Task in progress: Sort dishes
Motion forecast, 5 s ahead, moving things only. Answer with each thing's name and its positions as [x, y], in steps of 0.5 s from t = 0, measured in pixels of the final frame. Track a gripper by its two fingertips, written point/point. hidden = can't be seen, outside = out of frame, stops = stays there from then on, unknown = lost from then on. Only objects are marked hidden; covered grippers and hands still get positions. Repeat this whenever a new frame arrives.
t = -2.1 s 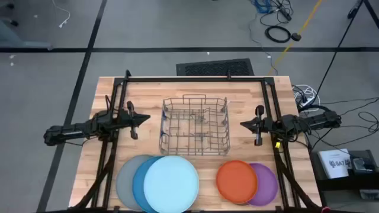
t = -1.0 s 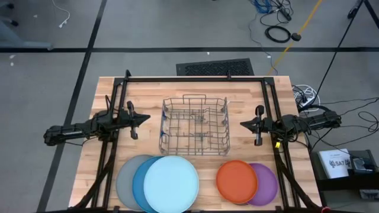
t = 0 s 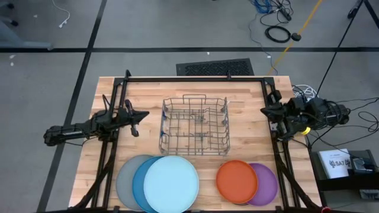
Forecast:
light blue plate: [171, 184] [171, 184] [171, 184] [171, 184] [171, 184] [171, 184] [168, 184] [166, 185] [166, 185] [165, 185] [167, 177]
robot's left gripper: [150, 113]/[150, 113] [143, 112]/[143, 112] [130, 126]/[130, 126] [130, 126]/[130, 126] [131, 127]/[131, 127] [133, 126]/[133, 126] stops
robot's right gripper: [260, 111]/[260, 111] [232, 116]/[232, 116] [204, 154]/[204, 154] [188, 170]/[187, 169] [198, 190]/[191, 182] [203, 190]/[195, 186] [198, 191]/[192, 187] [194, 191]/[189, 189] [187, 186]/[186, 186] [188, 186]/[188, 186] [189, 188]/[189, 187]

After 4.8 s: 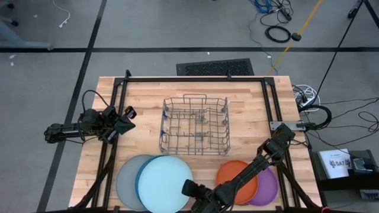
light blue plate: [165, 185] [169, 166] [174, 148] [178, 130] [179, 116] [180, 109] [180, 109] [181, 112] stops
robot's left gripper: [135, 127]/[135, 127] [135, 127]/[135, 127] [131, 125]/[131, 125] [125, 115]/[125, 117] [128, 109]/[124, 118] [127, 110]/[123, 119] [122, 106]/[118, 115] [138, 105]/[136, 115] [157, 111]/[155, 121] [163, 118]/[162, 123] [161, 120]/[161, 120]
robot's right gripper: [189, 187]/[189, 187] [189, 187]/[189, 187] [194, 172]/[194, 172] [204, 142]/[204, 142] [207, 114]/[206, 114] [211, 111]/[210, 111] [205, 108]/[205, 108] [206, 110]/[206, 109] [208, 113]/[207, 112] [208, 113]/[208, 112] [209, 110]/[207, 108]

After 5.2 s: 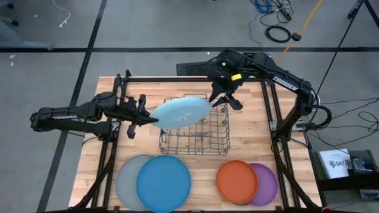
light blue plate: [180, 113] [174, 106] [167, 100] [161, 105] [162, 111] [161, 115] [162, 116] [162, 119] [161, 118] [159, 117] [158, 117]
robot's left gripper: [159, 120]/[158, 120] [159, 110]/[159, 110] [150, 100]/[150, 101] [154, 107]/[154, 107] [159, 110]/[159, 110] [158, 113]/[158, 113] [161, 116]/[161, 116] [162, 119]/[163, 120] [157, 119]/[161, 119] [154, 114]/[160, 116] [148, 107]/[154, 109]
robot's right gripper: [212, 107]/[209, 103] [220, 94]/[217, 87] [220, 91]/[218, 83] [219, 86]/[217, 78] [218, 85]/[216, 77] [219, 87]/[216, 79] [219, 88]/[216, 80] stops

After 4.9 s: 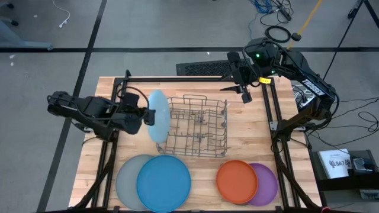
light blue plate: [158, 117] [157, 117] [157, 117] [156, 117] [156, 117] [156, 117] [157, 117] [157, 117] [163, 103] stops
dark blue plate: [163, 183] [163, 183] [163, 183] [163, 183] [163, 183] [163, 183] [164, 183] [165, 182] [153, 172] [155, 180] [158, 154]
gray plate: [143, 183] [143, 183] [143, 183] [143, 183] [143, 183] [143, 183] [144, 180] [146, 177] [145, 173] stops
robot's left gripper: [149, 109]/[156, 111] [145, 112]/[149, 118] [159, 157]/[158, 166] [160, 194]/[158, 203] [155, 207]/outside [151, 200]/[149, 209] [146, 198]/[143, 206] [144, 192]/[143, 197] [144, 197]/[144, 197] [143, 206]/[143, 206] [154, 180]/[154, 180]
robot's right gripper: [220, 90]/[217, 82] [220, 90]/[217, 82] [219, 90]/[217, 82] [218, 88]/[217, 81] [218, 88]/[217, 81] [217, 87]/[216, 80] [217, 87]/[216, 80] [217, 87]/[216, 80] [217, 87]/[216, 79] [215, 92]/[214, 85] [213, 97]/[212, 89]

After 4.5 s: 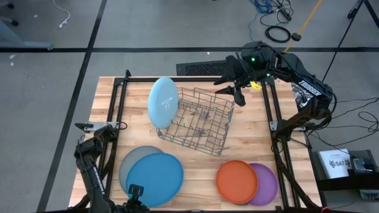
dark blue plate: [155, 180] [158, 154] [161, 128] [170, 105] [198, 96] [201, 85] [197, 84] [182, 93] [177, 98] [176, 100] [176, 101]
robot's left gripper: [143, 206]/[143, 206] [154, 180]/[154, 180] [157, 143]/[157, 143] [168, 148]/[168, 148] [184, 123]/[184, 123] [191, 114]/[191, 114] [189, 113]/[189, 113] [174, 108]/[174, 108] [174, 107]/[174, 107] [173, 109]/[173, 109] [172, 110]/[172, 110]
robot's right gripper: [215, 92]/[214, 85] [213, 97]/[212, 89] [213, 102]/[211, 95] [213, 103]/[210, 95] [214, 101]/[212, 93] stops

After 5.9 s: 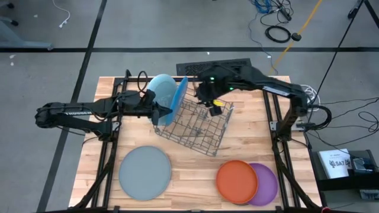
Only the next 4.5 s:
robot's left gripper: [172, 111]/[172, 111] [171, 107]/[171, 107] [168, 103]/[168, 103] [168, 104]/[168, 104] [168, 103]/[169, 104] [162, 97]/[163, 99] [172, 107]/[172, 109] [172, 105]/[172, 105] [173, 103]/[173, 103] [166, 100]/[166, 100]

